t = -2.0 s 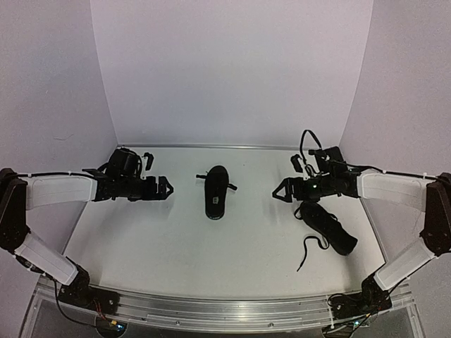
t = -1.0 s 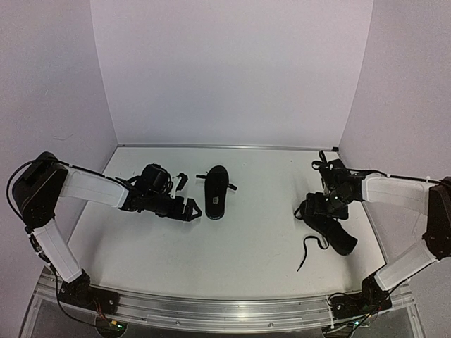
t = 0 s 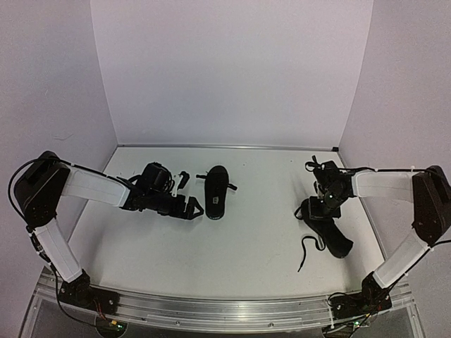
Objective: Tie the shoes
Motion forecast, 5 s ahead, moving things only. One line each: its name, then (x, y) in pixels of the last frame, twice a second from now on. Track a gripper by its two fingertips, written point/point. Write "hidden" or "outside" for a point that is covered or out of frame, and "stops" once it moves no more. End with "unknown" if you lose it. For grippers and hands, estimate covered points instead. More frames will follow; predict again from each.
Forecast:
black canvas shoe: (326, 229) (316, 214) (312, 212) (308, 212) (284, 224) (255, 241) stops
black shoelace: (309, 237) (297, 227) (297, 227) (289, 227) (257, 232) (221, 239) (223, 246) (223, 246) (223, 246) (229, 240) (241, 243)
left gripper: (204, 211)/(204, 213) (246, 236)/(245, 239) (285, 236)/(283, 240) (277, 235)/(276, 238) (241, 238)/(240, 240) (206, 238)/(206, 240) (206, 233)/(204, 237) (225, 227)/(223, 232) (229, 225)/(228, 227) (241, 198)/(240, 200) (269, 219)/(266, 226)
right gripper: (309, 213)/(311, 218) (308, 196)/(309, 199) (305, 194)/(307, 197) (302, 194)/(303, 197) (278, 205)/(280, 208) (248, 223)/(249, 225) (243, 213)/(248, 222) (249, 234)/(254, 242) (248, 237)/(251, 243) (250, 217)/(253, 221) (280, 195)/(281, 198)

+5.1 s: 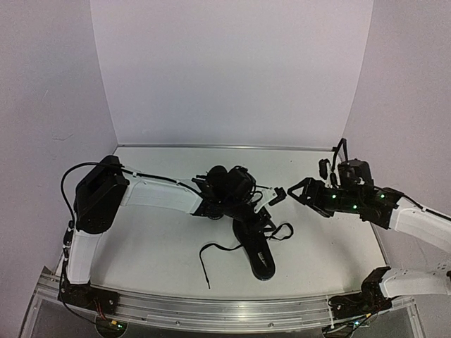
black canvas shoe: (254, 244) (254, 244) (254, 244) (253, 245) (247, 246) (241, 246) stops
black shoelace: (244, 244) (244, 244) (244, 244) (243, 245) (240, 246) (236, 247) stops
left gripper: (276, 227)/(272, 235) (236, 224)/(232, 230) (220, 240)/(217, 245) (219, 239)/(215, 244) (212, 241)/(210, 244) (203, 244)/(202, 246) (202, 255)/(201, 258) (208, 269)/(205, 274) (208, 267)/(204, 272) (209, 269)/(206, 273) (212, 277)/(210, 279)
right gripper: (288, 191)/(288, 194) (276, 216)/(277, 219) (267, 229)/(269, 233) (260, 240)/(262, 245) (252, 239)/(254, 243) (249, 236)/(251, 242) (248, 231)/(251, 237) (251, 228)/(252, 231) (255, 233)/(257, 237) (257, 237)/(260, 242) (256, 238)/(261, 244)

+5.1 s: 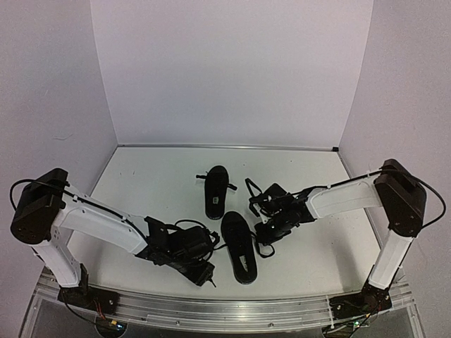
black shoelace: (235, 248) (234, 243) (234, 233) (232, 231) (230, 232) (233, 229) (226, 223) (208, 226) (201, 234) (203, 236) (205, 236)
left gripper: (212, 278)/(211, 280) (188, 259)/(187, 261) (160, 225)/(159, 227) (144, 215)/(144, 217) (139, 211)/(139, 214) (150, 210)/(150, 212) (161, 209)/(161, 211) (165, 204)/(165, 207) (167, 205)/(167, 208) (176, 208)/(176, 210) (182, 207)/(182, 210)
right gripper: (256, 238)/(261, 244) (271, 229)/(273, 231) (299, 196)/(300, 198) (310, 200)/(311, 202) (313, 207)/(314, 209) (306, 191)/(307, 193) (270, 171)/(271, 173) (204, 185)/(206, 188) (169, 207)/(173, 212) (206, 223)/(209, 227) (223, 231)/(227, 235)

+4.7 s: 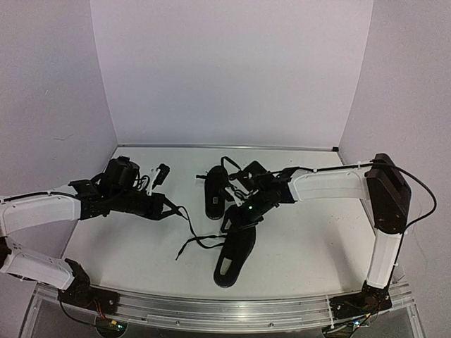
black shoelace: (204, 237) (205, 236) (207, 236) (212, 236) (216, 237) (219, 240) (222, 244) stops
left gripper: (179, 209)/(179, 211) (185, 206)/(185, 208) (192, 205)/(192, 207) (208, 211)/(208, 213) (223, 220)/(223, 222) (229, 228)/(229, 230) (232, 238)/(232, 240) (233, 240)/(233, 242) (233, 240)/(233, 242) (232, 240)/(231, 243) (215, 239)/(212, 244)
right gripper: (221, 229)/(223, 232) (225, 232)/(230, 236) (228, 233)/(234, 238) (228, 232)/(235, 238) (228, 230)/(234, 237) (230, 231)/(235, 237) (234, 233)/(238, 238) (238, 235)/(241, 242) (235, 240)/(238, 247) (233, 243)/(235, 247) (243, 248)/(244, 250)

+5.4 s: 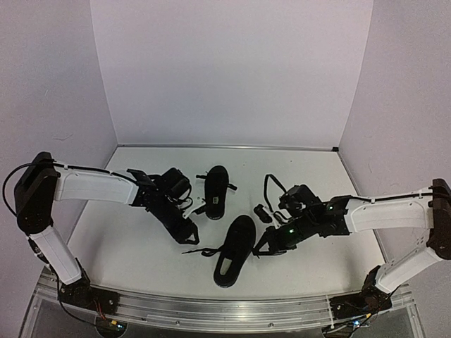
black canvas shoe: (235, 250) (235, 250) (235, 250) (236, 246) (238, 239) stops
black shoelace: (224, 248) (225, 248) (225, 247) (227, 241) (229, 233) (232, 225) (231, 225) (228, 226) (229, 226) (237, 226) (242, 226)
left gripper: (199, 239)/(196, 244) (197, 251)/(193, 257) (210, 247)/(206, 253) (220, 242)/(217, 246) (223, 233)/(222, 236) (211, 217)/(210, 219) (195, 217)/(194, 219) (193, 220)/(193, 223) (190, 219)/(190, 222) (178, 215)/(177, 217) (167, 213)/(166, 215)
right gripper: (252, 251)/(253, 254) (254, 256)/(255, 258) (252, 254)/(253, 256) (251, 243)/(252, 245) (252, 231)/(252, 233) (266, 217)/(267, 219) (277, 231)/(277, 233) (264, 240)/(264, 242) (267, 238)/(267, 241) (302, 231)/(303, 233) (329, 227)/(330, 229)

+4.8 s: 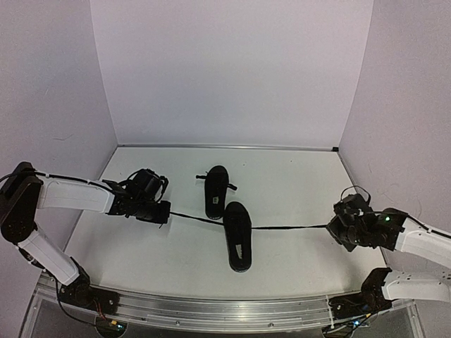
black shoelace: (242, 225) (243, 228) (245, 230) (241, 236) stops
left gripper: (170, 213)/(169, 215) (160, 214)/(159, 216) (168, 225)/(168, 227) (182, 219)/(181, 222) (189, 199)/(187, 203) (191, 195)/(190, 199) (192, 204)/(190, 208) (201, 222)/(199, 225) (201, 220)/(200, 225) (195, 209)/(202, 225) (205, 222)/(208, 237)
right gripper: (326, 225)/(327, 227) (334, 231)/(335, 233) (333, 230)/(334, 232) (309, 226)/(310, 230) (275, 202)/(276, 205) (252, 218)/(254, 223) (249, 242)/(252, 250) (248, 238)/(251, 248) (249, 245)/(253, 255) (247, 246)/(252, 258) (250, 246)/(252, 251)

